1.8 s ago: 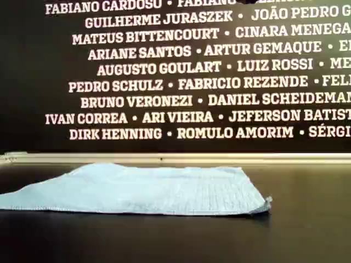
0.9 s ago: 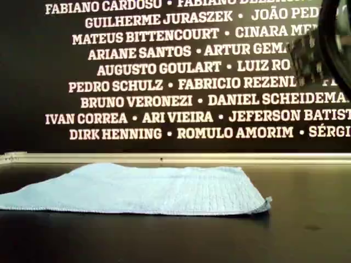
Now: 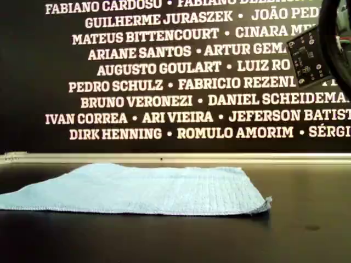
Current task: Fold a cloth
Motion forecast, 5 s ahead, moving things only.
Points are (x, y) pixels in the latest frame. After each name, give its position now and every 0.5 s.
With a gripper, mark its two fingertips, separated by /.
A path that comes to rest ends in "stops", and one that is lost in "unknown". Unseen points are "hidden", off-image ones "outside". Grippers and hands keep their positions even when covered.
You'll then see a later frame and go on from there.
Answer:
left gripper: outside outside outside outside outside outside outside outside (12, 166)/(0, 200) (8, 174)/(0, 201) (2, 191)/(0, 202)
right gripper: outside outside outside outside (343, 114)/(349, 117) (320, 140)/(329, 151) (282, 184)/(295, 209) (257, 191)/(272, 217) (247, 190)/(263, 215) (247, 190)/(262, 214) (253, 205)/(262, 214)

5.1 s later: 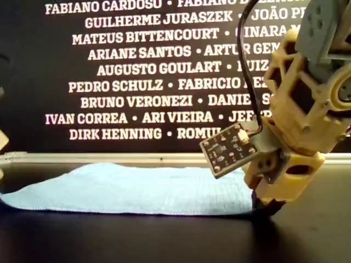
light blue cloth: (144, 191) (143, 191) (137, 190) (139, 185) (138, 173) (148, 165) (152, 166) (153, 169) (153, 172) (152, 174) (151, 176)
left gripper: (1, 196)/(1, 202) (1, 198)/(0, 204) outside outside (23, 132)/(19, 138) (67, 132)/(63, 138) (83, 140)/(79, 145) (82, 140)/(79, 146) (59, 101)/(53, 112) (35, 63)/(28, 79) (16, 32)/(8, 51)
right gripper: (254, 210)/(262, 214) (258, 212)/(264, 216) (265, 191)/(271, 195) (260, 162)/(267, 164) (243, 149)/(248, 151) (235, 132)/(239, 135) (234, 133)/(238, 135) (237, 130)/(241, 132) (251, 90)/(256, 92) (265, 51)/(270, 53) (280, 22)/(286, 24)

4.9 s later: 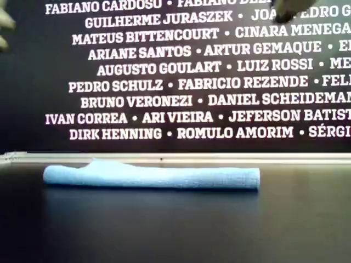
left gripper: (16, 32)/(8, 51) outside outside outside outside (52, 159)/(43, 184) (54, 158)/(46, 184) (58, 158)/(51, 183) (63, 157)/(56, 183) (65, 157)/(59, 183) (59, 159)/(54, 181)
right gripper: (276, 19)/(281, 21) (297, 33)/(303, 35) (319, 105)/(325, 108) (314, 111)/(320, 114) (287, 141)/(293, 144) (260, 170)/(265, 173) (248, 181)/(254, 184) (247, 179)/(252, 182) (245, 176)/(250, 179) (239, 168)/(248, 184) (237, 164)/(247, 183)

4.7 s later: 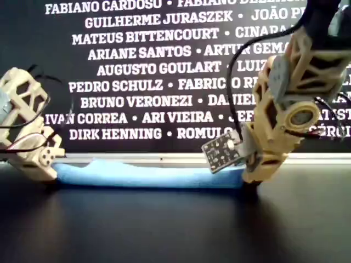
light blue cloth: (151, 176) (148, 175) (145, 173) (142, 178) (139, 186) (138, 190) (138, 192) stops
left gripper: (66, 157)/(59, 183) (55, 161)/(50, 180) (44, 165)/(40, 178) (29, 172)/(26, 182) (10, 180)/(9, 191) outside outside outside outside outside outside
right gripper: (235, 164)/(247, 188) (237, 164)/(246, 180) (239, 165)/(246, 172) (247, 170)/(252, 175) (257, 179)/(264, 184) (268, 180)/(274, 185) (277, 175)/(284, 180) (287, 171)/(295, 175) (279, 177)/(290, 188) (271, 182)/(285, 201) (262, 188)/(280, 214)

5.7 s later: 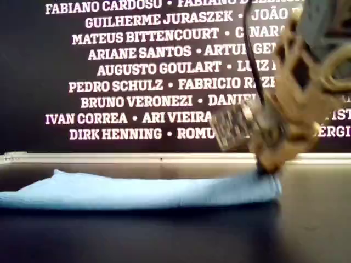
light blue cloth: (136, 192) (111, 180) (90, 184) (69, 188) stops
right gripper: (259, 172)/(265, 175) (142, 106)/(149, 108) (78, 123)/(84, 126) (14, 139)/(20, 143) (105, 119)/(112, 122) (242, 74)/(248, 77) (315, 26)/(322, 29) outside outside outside outside

